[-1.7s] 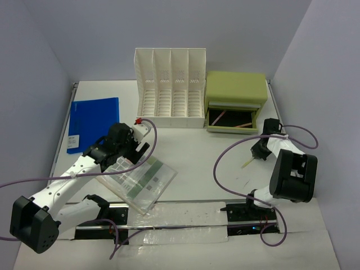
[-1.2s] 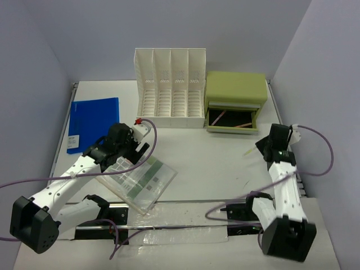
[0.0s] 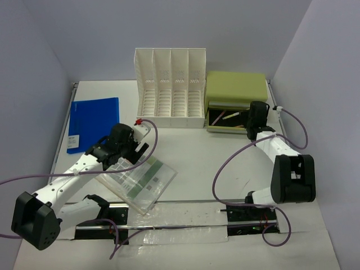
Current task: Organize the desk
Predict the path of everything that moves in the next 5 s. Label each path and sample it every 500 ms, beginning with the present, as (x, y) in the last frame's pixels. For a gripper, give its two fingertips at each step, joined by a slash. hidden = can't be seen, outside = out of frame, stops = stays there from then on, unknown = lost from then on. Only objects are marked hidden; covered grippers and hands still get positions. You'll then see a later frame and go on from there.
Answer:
yellow pen: (232, 115) (235, 121) (236, 124) (236, 124) (236, 121) (237, 114) hidden hidden hidden hidden hidden
green cabinet drawer: (232, 120) (232, 120) (232, 120) (232, 120) (232, 119) (232, 114) stops
robot's left gripper: (123, 141)/(138, 154) (122, 142)/(137, 155) (110, 136)/(127, 146) (106, 135)/(124, 144) (106, 135)/(123, 144) (106, 136)/(123, 145) (106, 136)/(123, 145) (106, 136)/(123, 145) (106, 136)/(123, 145) (101, 137)/(120, 144) (76, 137)/(97, 139)
robot's right gripper: (241, 111)/(242, 113) (235, 106)/(239, 112) (224, 129)/(224, 129) (223, 134)/(223, 134) (228, 129)/(228, 129) (234, 121)/(234, 121) (234, 116)/(234, 116) (237, 115)/(237, 115) (241, 114)/(241, 114) (196, 120)/(201, 122) (141, 186)/(151, 174)

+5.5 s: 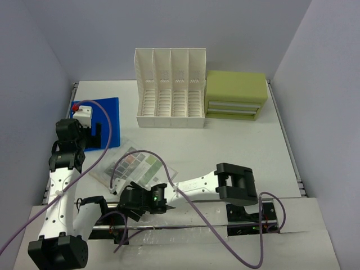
clear document pouch: (133, 174) (133, 170) (141, 160) (151, 151) (153, 148) (154, 148) (154, 147) (154, 146) (156, 143) (157, 137) (148, 104)
robot's left gripper: (75, 134)/(97, 136) (76, 134)/(98, 136) (90, 134)/(108, 143) (125, 142)/(132, 162) (138, 146)/(141, 166) (142, 144)/(145, 163) (140, 152)/(140, 172) (139, 148)/(141, 167) (144, 150)/(145, 154) (145, 145)/(145, 145) (139, 110)/(139, 110)
robot's right gripper: (131, 213)/(139, 199) (136, 198)/(137, 197) (154, 181)/(154, 181) (154, 166)/(154, 166) (158, 165)/(158, 165) (161, 165)/(161, 165) (158, 162)/(158, 162) (159, 161)/(159, 161) (161, 160)/(161, 160) (166, 147)/(175, 142) (196, 129)/(208, 127)

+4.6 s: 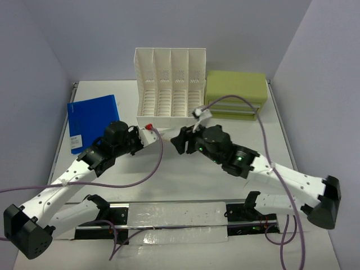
clear document pouch: (157, 136) (145, 92) (125, 61) (128, 52) (145, 48) (158, 49) (161, 53) (164, 62) (170, 72) (168, 66) (165, 61)
robot's left gripper: (146, 138)/(146, 138) (133, 99)/(133, 99) (124, 70)/(124, 70) (130, 54)/(130, 54) (148, 45)/(148, 45) (157, 48)/(157, 48) (158, 62)/(158, 62) (162, 70)/(162, 70) (155, 75)/(174, 80) (168, 67)/(171, 68) (164, 58)/(164, 58)
robot's right gripper: (171, 139)/(182, 134) (197, 128)/(209, 127) (194, 129)/(206, 128) (199, 128)/(211, 127) (201, 128)/(214, 127) (201, 128)/(213, 128) (203, 128)/(215, 128) (204, 129)/(217, 129) (205, 131)/(218, 131) (208, 132)/(220, 132) (209, 132)/(222, 132)

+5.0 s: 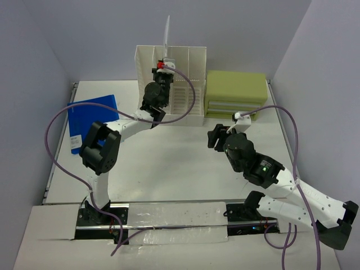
clear document pouch: (165, 61) (165, 61) (168, 73) (169, 76) stops
robot's left gripper: (164, 58)/(164, 58) (165, 60)/(165, 60) (162, 79)/(173, 80) (147, 62)/(169, 65) (76, 95)/(101, 97) (59, 154)/(81, 152) (60, 161)/(74, 160) (65, 156)/(71, 160) (74, 150)/(79, 154) (73, 147)/(76, 149) (73, 144)/(75, 146)
robot's right gripper: (209, 132)/(222, 132) (209, 132)/(222, 132) (211, 132)/(224, 133) (205, 135)/(218, 135) (194, 146)/(206, 145) (183, 149)/(194, 146) (168, 149)/(178, 146) (163, 149)/(172, 145) (161, 146)/(171, 143) stops

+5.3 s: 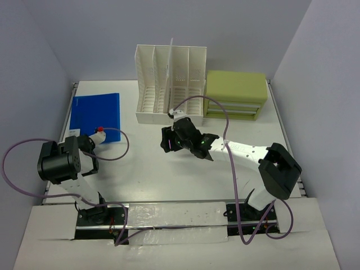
blue folder: (95, 119) (95, 115) (96, 114) (96, 114) (96, 113) (97, 110) (98, 110) (100, 107) (101, 104) (100, 107) (97, 113)
robot's left gripper: (71, 143)/(74, 145) (70, 136)/(70, 136) (70, 134)/(71, 134) (70, 137)/(72, 139) (70, 136)/(71, 138) (69, 131)/(71, 132) (72, 132)/(73, 133) (72, 125)/(75, 127) (77, 124)/(77, 124) (77, 131)/(77, 131) (75, 140)/(75, 140)
robot's right gripper: (161, 145)/(171, 141) (161, 145)/(171, 141) (162, 145)/(172, 141) (163, 145)/(173, 142) (163, 146)/(173, 143) (163, 147)/(173, 143) (164, 147)/(173, 143) (163, 148)/(173, 144) (163, 148)/(173, 144) (161, 148)/(171, 145) (157, 149)/(166, 148)

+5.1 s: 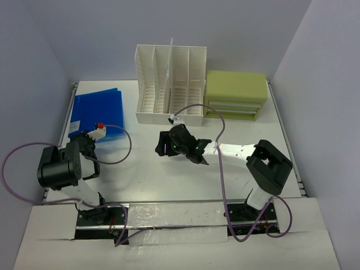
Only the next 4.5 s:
blue folder: (97, 114) (99, 118) (100, 124) (100, 124) (100, 124) (100, 124) (100, 123) (101, 121) (102, 119) (103, 117)
robot's left gripper: (72, 135)/(72, 135) (78, 144)/(78, 144) (82, 151)/(82, 151) (80, 150)/(89, 153) (76, 147)/(88, 150) (75, 149)/(84, 156) (78, 146)/(84, 152) (78, 144)/(83, 149) (79, 142)/(82, 146) (82, 138)/(82, 138)
robot's right gripper: (156, 150)/(165, 149) (148, 152)/(159, 152) (132, 148)/(144, 151) (127, 143)/(139, 147) (125, 141)/(136, 146) (125, 143)/(137, 148) (128, 143)/(140, 148) (134, 143)/(146, 148) (138, 142)/(148, 148) (139, 143)/(150, 148)

